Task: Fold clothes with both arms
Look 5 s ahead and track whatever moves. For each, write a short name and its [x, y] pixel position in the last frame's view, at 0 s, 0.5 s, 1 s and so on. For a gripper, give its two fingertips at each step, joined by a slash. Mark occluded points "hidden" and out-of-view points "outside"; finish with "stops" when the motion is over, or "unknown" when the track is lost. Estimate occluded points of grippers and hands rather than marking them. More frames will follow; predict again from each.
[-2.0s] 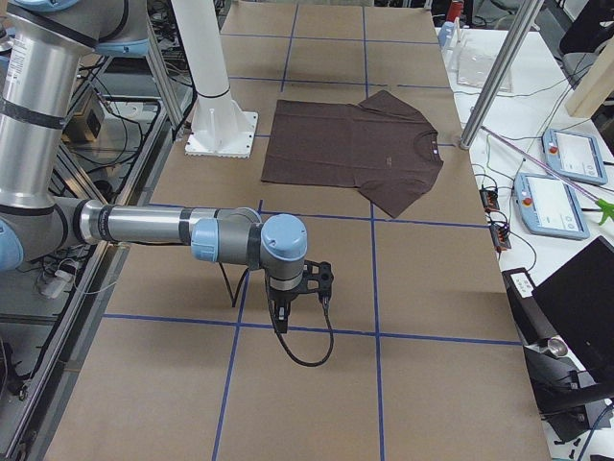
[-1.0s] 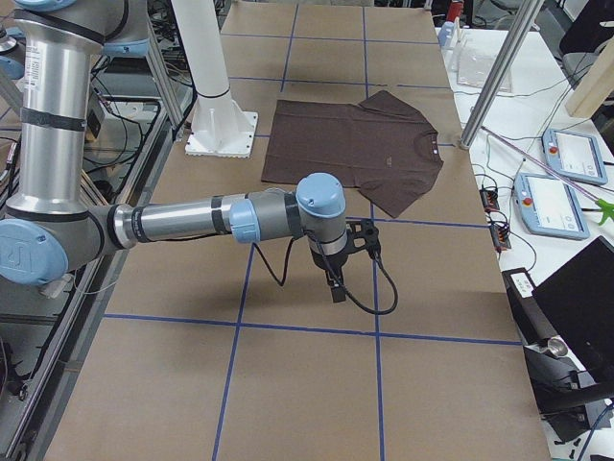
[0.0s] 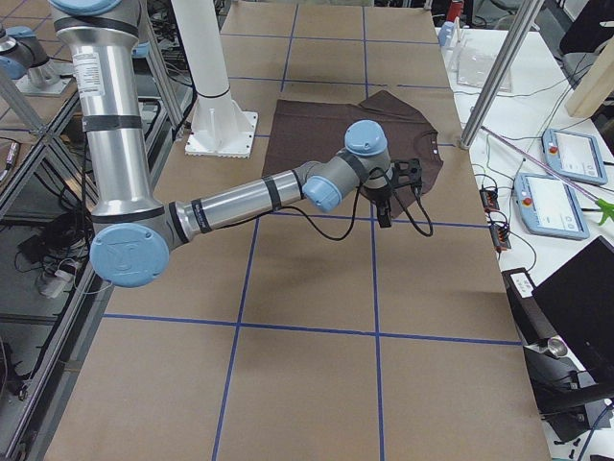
robot's right gripper: [385, 200]/[387, 227] [398, 181]/[397, 200] [402, 194]/[403, 210] [397, 202]/[398, 216] [395, 204]/[395, 218] [395, 207]/[395, 219] [396, 212]/[396, 213] [401, 196]/[401, 196] [400, 163]/[399, 163] [398, 155]/[397, 160] [404, 140]/[402, 158]

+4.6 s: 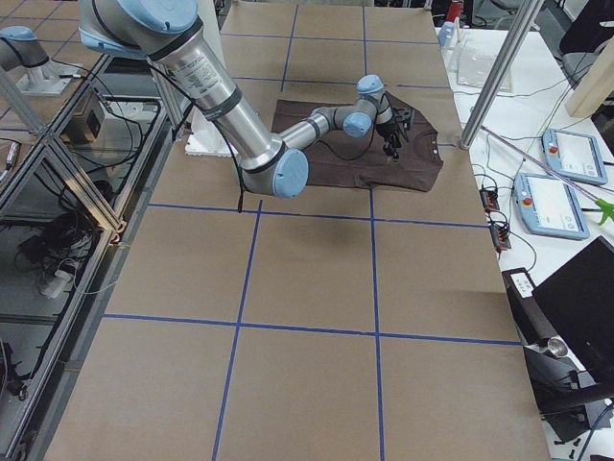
robot's left gripper: outside outside [389, 25]/[381, 32] [391, 62]/[392, 67] [387, 80]/[389, 86] [385, 89]/[386, 95] [384, 91]/[385, 96] [386, 94]/[386, 94] [388, 97]/[389, 97] [388, 110]/[388, 111] [387, 108]/[389, 114]
robot's right gripper: [399, 149]/[397, 159] [406, 142]/[405, 160] [405, 173]/[411, 196] [397, 209]/[406, 235] [395, 216]/[403, 243] [394, 217]/[402, 244] [394, 218]/[402, 245] [393, 219]/[401, 246] [393, 219]/[401, 246] [394, 218]/[401, 245] [392, 206]/[398, 232]

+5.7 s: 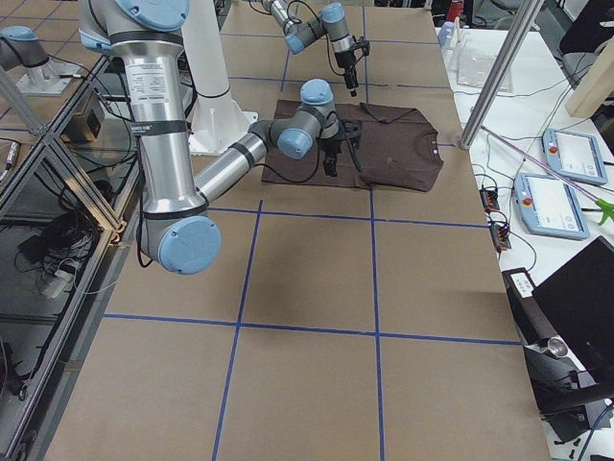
robot's left gripper: [358, 89]/[357, 98] [319, 91]/[316, 98] [289, 96]/[288, 104] [282, 100]/[282, 106] [280, 100]/[279, 106] [280, 103]/[279, 105] [280, 104]/[280, 104] stops
robot's right gripper: [341, 155]/[337, 177] [299, 149]/[293, 168] [290, 150]/[283, 169] [290, 150]/[283, 170] [290, 150]/[283, 170] [290, 150]/[283, 170] [287, 153]/[280, 172] [278, 164]/[271, 179] [271, 171]/[264, 185] [264, 174]/[259, 186] [261, 179]/[260, 181]

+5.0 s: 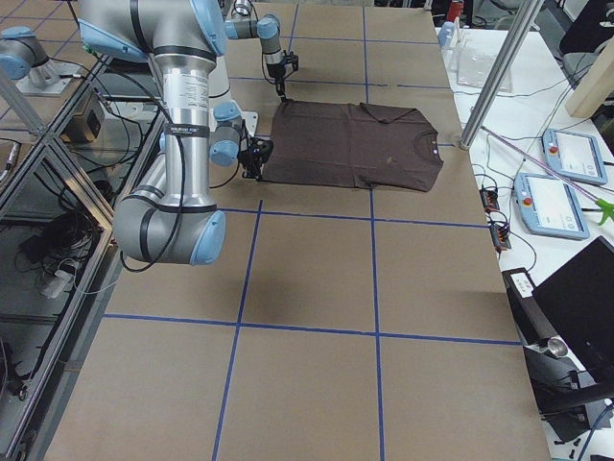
robot's left gripper: [285, 103]/[285, 103] [284, 101]/[284, 101] [270, 66]/[270, 66] [280, 53]/[280, 54] [327, 52]/[327, 52] [362, 67]/[362, 67] [386, 92]/[386, 92] [391, 97]/[391, 98] [386, 90]/[384, 95] [357, 81]/[353, 92] [331, 96]/[330, 101]
robot's right gripper: [261, 179]/[260, 181] [262, 174]/[262, 174] [252, 140]/[252, 141] [264, 119]/[264, 119] [316, 121]/[316, 121] [359, 140]/[359, 140] [388, 160]/[388, 160] [395, 177]/[395, 178] [396, 176]/[395, 182] [396, 165]/[393, 182] [395, 164]/[392, 182]

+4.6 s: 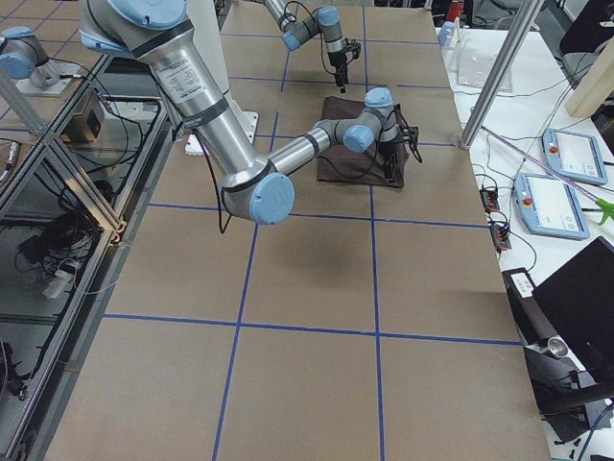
dark brown T-shirt: [361, 142] [361, 142] [361, 142] [363, 138] [372, 125] [380, 122] [388, 119] stops
robot's left gripper: [348, 84]/[345, 94] [328, 98]/[327, 103] [326, 102]/[326, 103] [332, 98]/[332, 98] [372, 81]/[372, 81] [412, 82]/[412, 83] [413, 74]/[412, 81] [408, 69]/[405, 81] stops
robot's right gripper: [395, 165]/[392, 182] [394, 164]/[392, 181] [395, 164]/[392, 181] [395, 164]/[392, 182] [394, 163]/[392, 181] [394, 154]/[391, 172] [393, 140]/[389, 158] [394, 133]/[390, 146] [386, 136]/[383, 146] [381, 140]/[378, 148] [380, 142]/[378, 148]

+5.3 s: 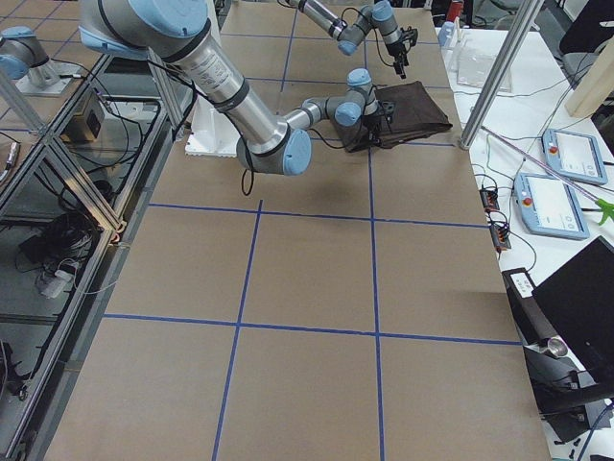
dark brown T-shirt: [392, 117] [379, 125] [367, 132] [357, 137] stops
robot's left gripper: [407, 68]/[404, 80] [405, 67]/[402, 79] [405, 67]/[402, 79] [405, 68]/[401, 80] [405, 68]/[401, 80] [381, 75]/[379, 83] [333, 87]/[334, 89] [310, 105]/[313, 106] [304, 108]/[306, 111] [301, 110]/[303, 112] [300, 112]/[301, 113]
robot's right gripper: [379, 145]/[379, 145] [375, 142]/[375, 142] [344, 148]/[344, 149] [324, 158]/[324, 159] [321, 142]/[319, 157] [319, 131]/[316, 152] stops

